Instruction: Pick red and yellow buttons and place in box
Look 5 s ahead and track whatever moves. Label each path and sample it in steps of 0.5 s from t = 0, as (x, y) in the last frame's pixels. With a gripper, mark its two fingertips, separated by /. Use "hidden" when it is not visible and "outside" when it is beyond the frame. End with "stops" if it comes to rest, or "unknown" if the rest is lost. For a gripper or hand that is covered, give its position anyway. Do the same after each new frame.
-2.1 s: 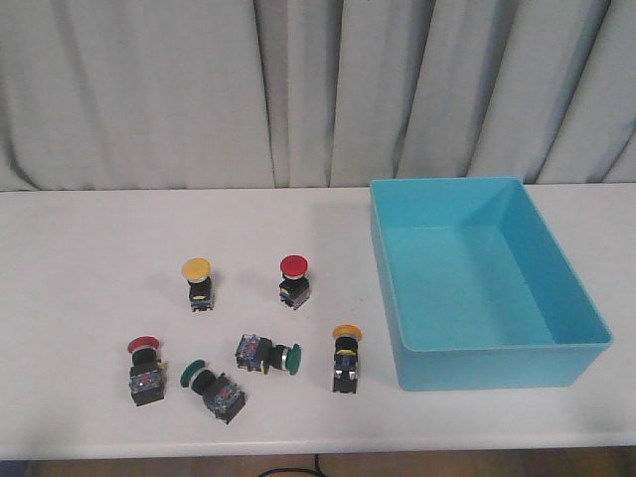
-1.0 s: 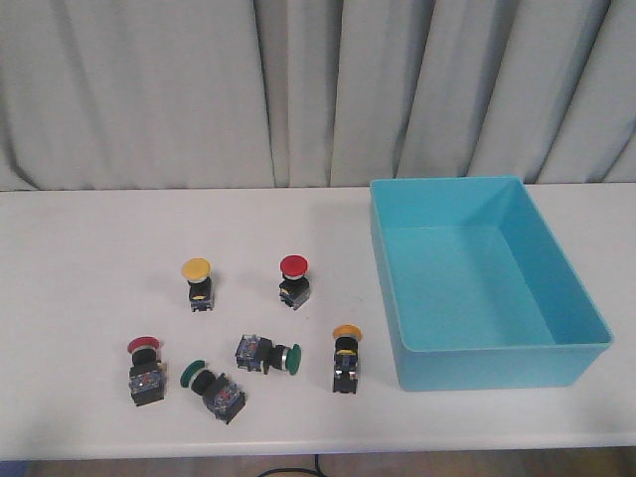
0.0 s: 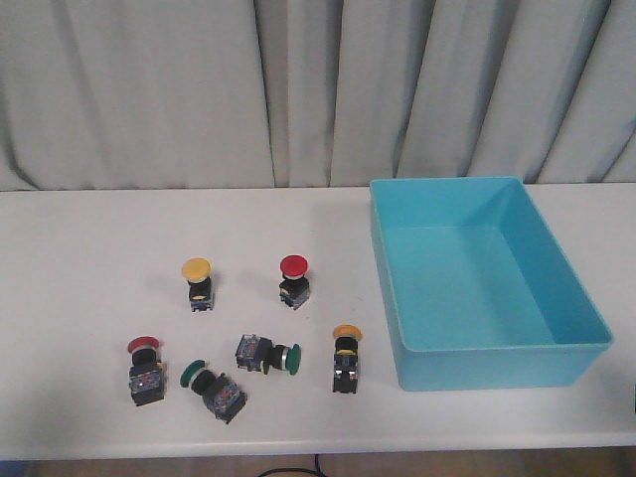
red mushroom push button: (294, 281) (294, 281) (294, 281) (294, 281) (294, 281) (294, 281) (294, 281) (294, 281) (265, 284) (217, 288) (170, 292)
robot's left gripper: outside outside outside outside/(11, 391) (83, 317)/(123, 343) (213, 267)/(244, 292) (268, 255)/(296, 274) (287, 271)/(313, 289) (293, 269)/(309, 279) (270, 207)/(288, 217) (153, 217)/(177, 230)

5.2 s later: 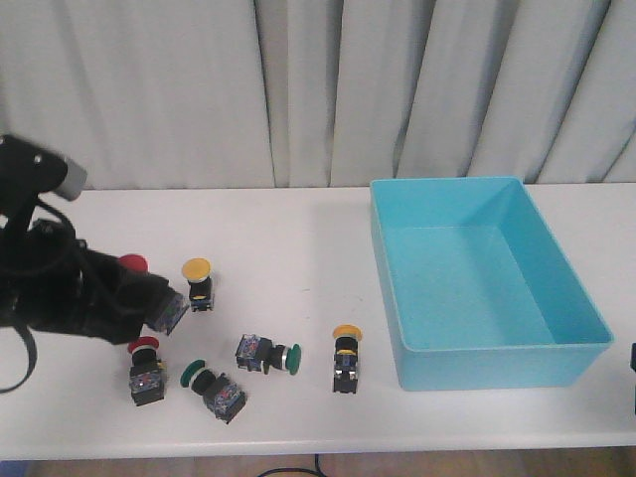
red mushroom push button: (152, 293) (196, 308) (240, 324) (240, 324) (240, 324) (240, 324) (241, 327) (241, 328) (266, 328) (305, 326) (416, 261)
robot's left gripper: (131, 271)/(155, 285) (221, 306)/(236, 331) (230, 296)/(242, 328) (230, 296)/(242, 329) (230, 296)/(242, 329) (230, 296)/(242, 329) (231, 299)/(243, 331) (232, 301)/(243, 334) (231, 298)/(243, 333) (226, 284)/(248, 344) (227, 285)/(247, 342)
robot's right gripper: outside outside (563, 366)/(613, 341) (426, 332)/(439, 289) (297, 344)/(295, 291) (257, 382)/(248, 325) (245, 366)/(241, 333) (246, 366)/(241, 335) (246, 365)/(241, 336) (267, 368)/(263, 341) (418, 288)/(433, 271)

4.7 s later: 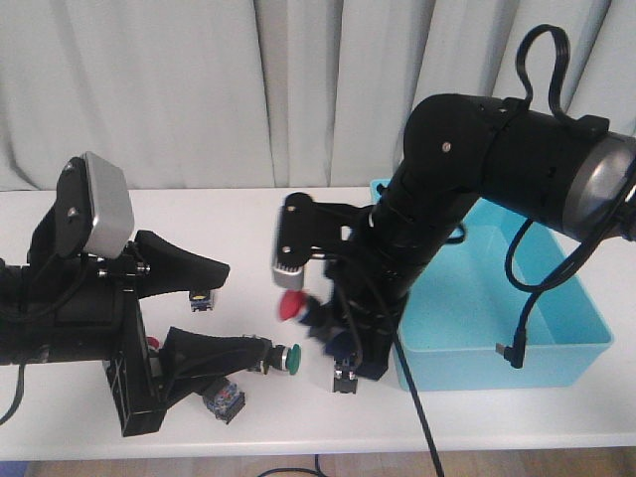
red mushroom push button: (321, 325) (459, 246) (494, 292) (505, 316) (498, 323) stops
robot's left gripper: (227, 285)/(248, 343) (227, 285)/(247, 342) (227, 285)/(247, 342) (227, 285)/(247, 342) (227, 285)/(247, 342) (227, 285)/(247, 342) (227, 285)/(247, 342) (166, 254)/(202, 279) (165, 268)/(201, 280) (194, 269)/(227, 277) (201, 278)/(222, 282)
robot's right gripper: (335, 346)/(336, 322) (477, 270)/(498, 263) (500, 313)/(521, 312) (492, 326)/(517, 325) (485, 307)/(516, 305) (424, 276)/(451, 263) (467, 380)/(493, 359) (467, 373)/(494, 353) (464, 365)/(490, 345) (461, 360)/(488, 340) (461, 360)/(488, 340)

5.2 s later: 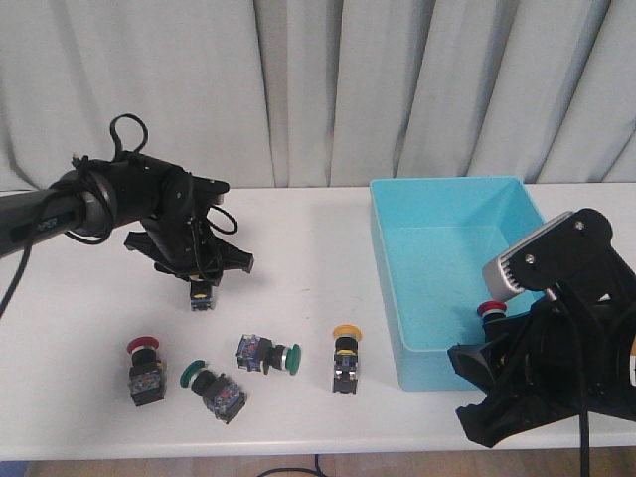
yellow mushroom push button: (199, 284) (171, 289) (204, 313) (249, 319) (275, 318) (282, 316) (284, 314) (286, 311) (287, 308) (289, 302) (350, 262)
robot's left gripper: (199, 273)/(220, 278) (161, 225)/(185, 233) (196, 305)/(215, 321) (266, 298)/(281, 310) (269, 304)/(283, 316) (275, 304)/(289, 315) (281, 294)/(295, 303) (281, 294)/(295, 303) (281, 294)/(295, 303) (276, 291)/(301, 307) (266, 306)/(292, 330)
robot's right gripper: (461, 360)/(488, 340) (461, 360)/(488, 340) (461, 360)/(488, 340) (455, 371)/(492, 332) (372, 401)/(393, 344) (318, 370)/(338, 311) (292, 370)/(311, 309) (281, 352)/(300, 300) (283, 344)/(297, 308) (283, 344)/(297, 308) (315, 292)/(334, 265)

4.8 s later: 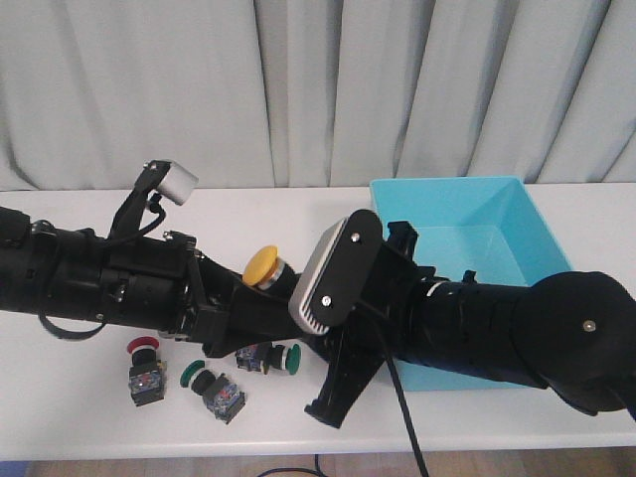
yellow mushroom push button: (291, 294) (429, 218) (457, 247) (451, 277) (445, 299) (439, 315) stops
robot's left gripper: (269, 301)/(295, 323) (266, 306)/(292, 330) (266, 306)/(292, 330) (266, 306)/(292, 330) (266, 306)/(292, 330) (266, 306)/(292, 330) (266, 306)/(292, 331) (266, 306)/(292, 331) (271, 312)/(285, 325) (278, 318)/(278, 318) (278, 318)/(278, 318)
robot's right gripper: (290, 321)/(307, 288) (415, 252)/(438, 236) (451, 283)/(473, 272) (440, 300)/(463, 295) (437, 325)/(461, 319) (443, 286)/(474, 279) (533, 308)/(568, 298) (600, 401)/outside (612, 399)/(634, 392) (623, 395)/(623, 395) (623, 395)/(623, 395)

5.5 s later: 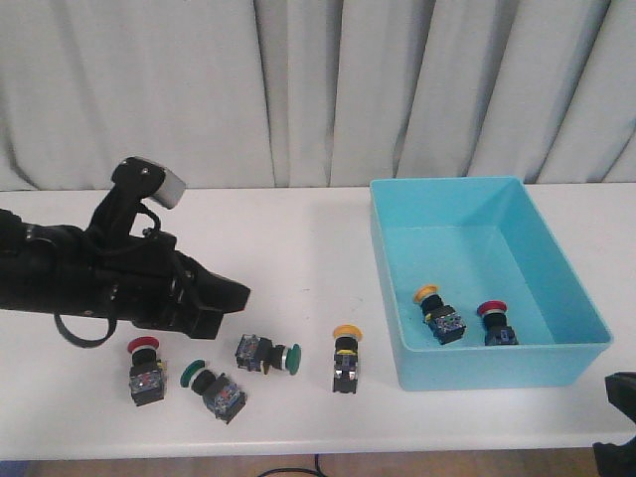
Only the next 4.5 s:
robot's left gripper: (248, 301)/(248, 301) (76, 304)/(76, 304) outside outside outside stops
robot's right gripper: (623, 395)/(623, 395) (623, 395)/(623, 395) (623, 396)/(623, 396) (623, 396)/(623, 396) (623, 396)/(623, 396) (623, 396)/(623, 396) (623, 396)/(623, 396) (623, 396)/(623, 396) (623, 396)/(623, 396) outside

